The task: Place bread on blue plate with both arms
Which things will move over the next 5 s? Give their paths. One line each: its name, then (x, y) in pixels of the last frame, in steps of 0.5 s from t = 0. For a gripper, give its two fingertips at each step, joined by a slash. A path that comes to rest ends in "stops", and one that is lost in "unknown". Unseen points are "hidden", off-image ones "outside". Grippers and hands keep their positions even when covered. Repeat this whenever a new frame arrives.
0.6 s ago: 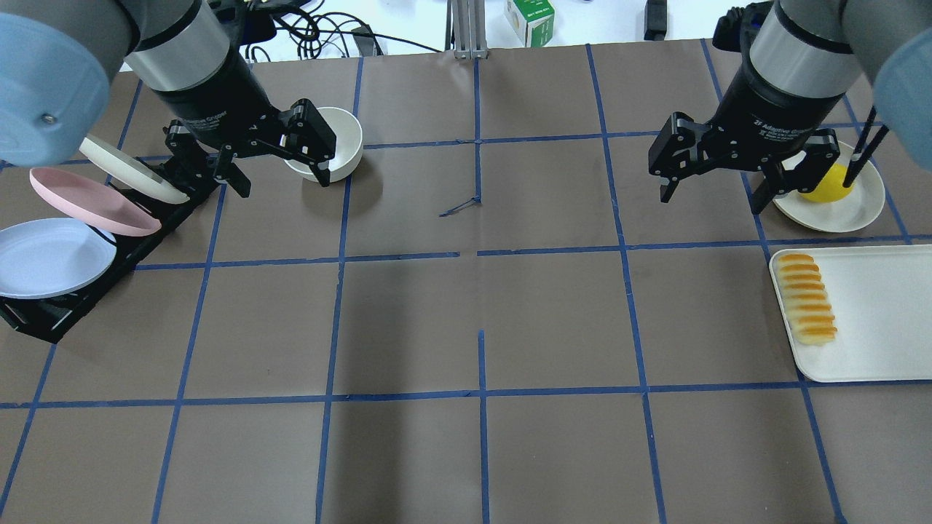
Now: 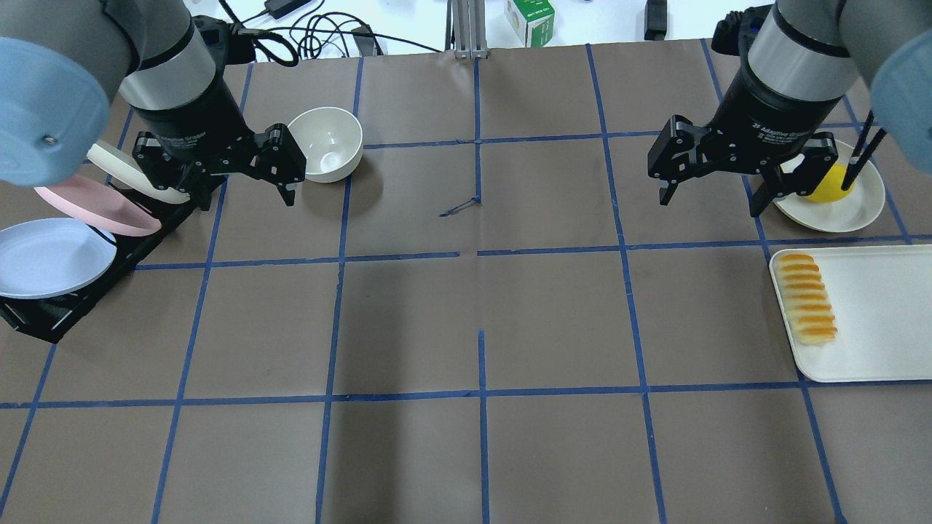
blue plate: (48, 258) (48, 258) (48, 258) (48, 258) (48, 258) (48, 258) (40, 263) (40, 271) (42, 282) (51, 303) (133, 288)
striped bread loaf: (805, 297) (805, 297) (805, 297) (805, 297) (805, 297) (805, 297) (816, 300) (832, 286) (850, 244) (832, 198) (774, 183)
robot's left gripper: (210, 204)/(286, 199) (92, 222)/(169, 202) outside/(53, 224) outside outside/(6, 259) outside/(6, 270) outside outside outside outside (50, 295)/(50, 295)
robot's right gripper: (665, 199)/(747, 211) (672, 200)/(754, 211) (705, 197)/(780, 207) (758, 221)/(824, 227) (782, 259)/(842, 264) (787, 282)/(842, 287) (794, 293)/(822, 296) (821, 279)/(829, 280) (852, 230)/(860, 230) (826, 184)/(833, 184) (761, 166)/(769, 166)

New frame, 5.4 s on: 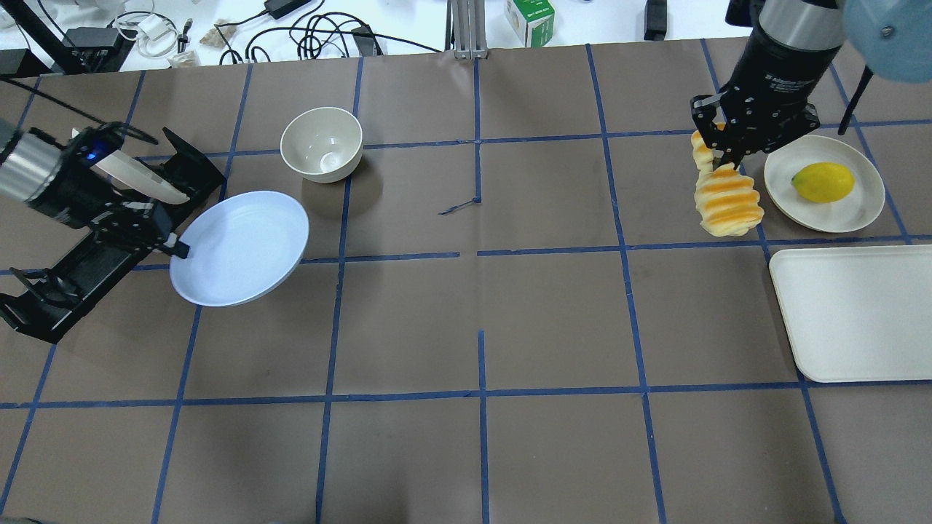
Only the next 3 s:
blue plate: (239, 247) (389, 204) (464, 223) (477, 246) stops
striped bread loaf: (724, 185) (655, 200) (580, 215) (517, 234) (493, 243) (473, 242) (466, 243)
robot's left gripper: (187, 253)/(187, 253) (336, 208)/(336, 208) (410, 231)/(410, 231) (424, 248)/(425, 248) (363, 229)/(393, 217) (270, 201)/(328, 182) (244, 187)/(314, 172)
robot's right gripper: (716, 170)/(723, 171) (653, 187)/(660, 187) (574, 199)/(581, 199) (510, 221)/(515, 221) (486, 233)/(491, 233) (475, 225)/(487, 225) (456, 215)/(507, 212)

